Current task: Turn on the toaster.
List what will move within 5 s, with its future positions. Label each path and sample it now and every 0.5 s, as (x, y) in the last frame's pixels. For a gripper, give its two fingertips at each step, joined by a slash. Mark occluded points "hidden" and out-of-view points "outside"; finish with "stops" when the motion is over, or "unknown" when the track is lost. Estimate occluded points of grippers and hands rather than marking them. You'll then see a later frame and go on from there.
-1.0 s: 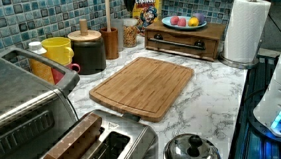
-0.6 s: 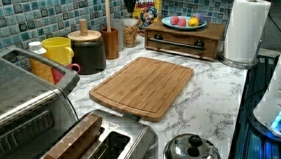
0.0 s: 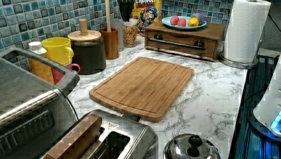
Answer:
brown toast slice: (76, 139) (76, 139) (76, 139) (76, 139) (76, 139) (76, 139) (76, 139) (77, 144) (79, 152) stops
black robot gripper: (126, 22)/(127, 20) (122, 39)/(123, 38) (122, 59)/(124, 57) (136, 78)/(137, 75) (148, 101)/(149, 98) (144, 113)/(145, 111) (133, 116)/(135, 113) (136, 127)/(138, 124) (134, 139)/(136, 136) (133, 139)/(135, 137) (132, 140)/(133, 137)

